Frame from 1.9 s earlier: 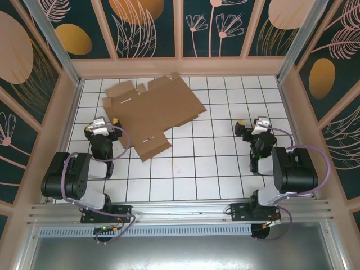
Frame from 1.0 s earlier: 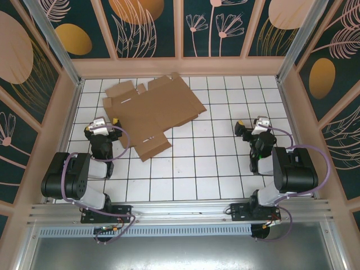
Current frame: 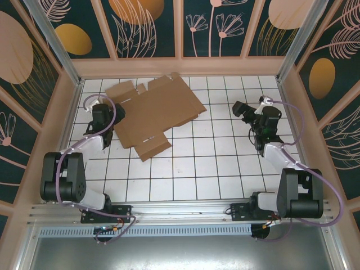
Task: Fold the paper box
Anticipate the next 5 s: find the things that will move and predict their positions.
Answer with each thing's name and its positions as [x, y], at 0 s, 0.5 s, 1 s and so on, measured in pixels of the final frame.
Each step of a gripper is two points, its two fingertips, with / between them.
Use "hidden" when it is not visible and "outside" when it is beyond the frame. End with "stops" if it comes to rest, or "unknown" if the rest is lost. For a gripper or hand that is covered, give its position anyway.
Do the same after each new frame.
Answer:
brown cardboard box: [151, 114] [151, 114] [151, 114] [155, 113] [157, 112] [158, 112] [159, 113] [166, 109] [169, 109] stops
robot's left gripper: [102, 119]/[117, 108] [107, 126]/[115, 117] [122, 127]/[124, 124] [148, 131]/[150, 128] [162, 132]/[165, 127] [147, 119]/[155, 112] [139, 120]/[148, 113] [131, 113]/[146, 106] [114, 112]/[130, 107] [128, 118]/[132, 117] [129, 131]/[129, 131]
robot's right gripper: [237, 103]/[252, 109] [234, 106]/[248, 113] [229, 108]/[243, 114] [219, 109]/[233, 114] [196, 111]/[207, 118] [183, 136]/[190, 142] [192, 137]/[192, 137] [208, 121]/[209, 121] [212, 111]/[225, 112] [211, 120]/[223, 121] [213, 110]/[226, 113]

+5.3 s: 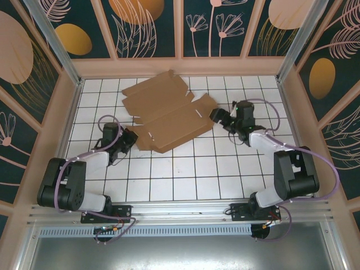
brown cardboard box: [168, 113] [168, 113] [168, 113] [168, 113] [167, 114] [166, 118] [164, 123] stops
robot's left gripper: [136, 136]/[136, 136] [142, 139]/[143, 136] [131, 130]/[140, 116] [130, 119]/[144, 108] [129, 118]/[145, 110] [137, 106]/[154, 100] [147, 114]/[161, 110] [145, 126]/[155, 122] [145, 129]/[155, 123] stops
robot's right gripper: [212, 114]/[222, 121] [198, 123]/[205, 132] [204, 127]/[208, 133] [200, 128]/[202, 132] [203, 123]/[203, 123] [200, 124]/[200, 124] [206, 118]/[215, 123] [208, 128]/[214, 133] [206, 125]/[211, 130] [203, 122]/[205, 124] [204, 122]/[205, 123]

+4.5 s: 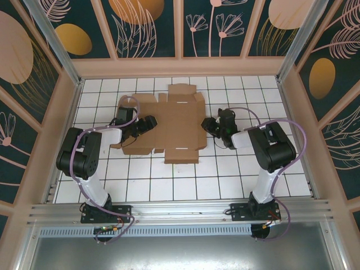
brown cardboard box: [165, 125] [165, 123] [164, 122] [172, 115] [173, 113] [174, 114] [174, 114] [174, 114] [174, 114] [174, 115] [169, 119]
robot's left gripper: [145, 129]/[155, 123] [145, 129]/[155, 123] [144, 131]/[156, 124] [142, 130]/[156, 122] [141, 128]/[155, 121] [141, 128]/[155, 121] [141, 128]/[155, 121] [141, 128]/[155, 121] [141, 128]/[155, 121] [141, 128]/[155, 121] [142, 89]/[157, 83]
robot's right gripper: [203, 122]/[205, 124] [204, 123]/[205, 123] [203, 116]/[203, 116] [210, 113]/[210, 113] [210, 114]/[212, 114] [207, 118]/[214, 119] [210, 115]/[216, 117] [210, 117]/[216, 119] [211, 119]/[212, 119] [211, 117]/[211, 117] [206, 112]/[206, 112]

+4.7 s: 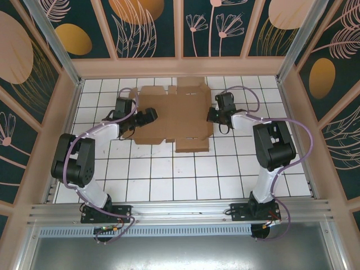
brown cardboard box: [173, 115] [167, 121] [160, 127] [157, 128] [157, 127] [157, 127] [156, 127] [157, 127] [157, 128] [157, 126] [158, 125]
robot's left gripper: [140, 122]/[155, 115] [146, 80]/[161, 75] [158, 75]/[173, 73] [165, 82]/[179, 80] [170, 88]/[182, 85] [174, 93]/[182, 89] [175, 95]/[182, 89] [176, 97]/[182, 90] [175, 97]/[181, 90] [179, 98]/[182, 93] [181, 97]/[183, 95]
robot's right gripper: [211, 115]/[211, 115] [204, 113]/[204, 113] [196, 113]/[196, 113] [191, 114]/[192, 114] stops

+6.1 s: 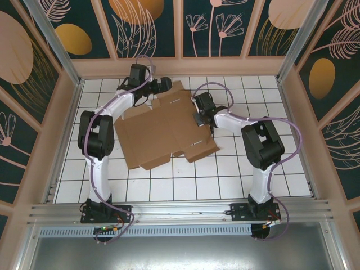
brown cardboard box: [164, 127] [165, 127] [165, 127] [165, 127] [165, 128] [165, 129] [165, 129] [166, 129] [166, 129] [169, 128] [174, 127]
robot's left gripper: [156, 88]/[170, 84] [152, 98]/[166, 100] [158, 105]/[169, 107] [158, 109]/[170, 109] [157, 108]/[170, 107] [153, 98]/[168, 97] [150, 103]/[164, 102] [151, 104]/[165, 102] [151, 103]/[165, 102] [146, 99]/[161, 97] [138, 96]/[153, 92]
robot's right gripper: [203, 115]/[203, 115] [204, 117]/[204, 117] [204, 117]/[204, 117] [204, 117]/[204, 117] [203, 117]/[204, 117] [202, 113]/[213, 110] [202, 114]/[208, 113] [203, 116]/[206, 115] [203, 116]/[203, 116] [207, 112]/[207, 112] [211, 104]/[211, 104]

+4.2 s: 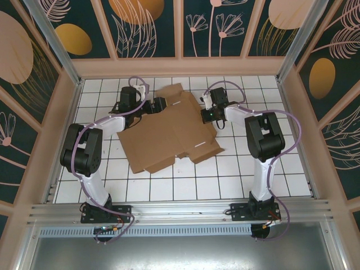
brown cardboard box: [166, 129] [171, 128] [176, 127] [180, 127] [182, 128] [184, 129] [184, 130] [185, 131] [185, 131] [185, 129] [185, 134]
robot's left gripper: [151, 103]/[165, 102] [142, 98]/[157, 95] [136, 94]/[150, 90] [127, 93]/[141, 86] [121, 92]/[134, 83] [120, 92]/[131, 83] [126, 87]/[137, 82] [143, 98]/[151, 98] [144, 100]/[152, 102] [137, 103]/[146, 100] [132, 97]/[141, 93]
robot's right gripper: [204, 116]/[204, 116] [208, 107]/[208, 107] [210, 101]/[210, 101] [198, 100]/[198, 100] [194, 102]/[194, 102] [193, 105]/[193, 104] [193, 104]/[193, 104] [192, 105]/[192, 105] [193, 104]/[193, 104] [198, 102]/[198, 102] [197, 104]/[197, 104]

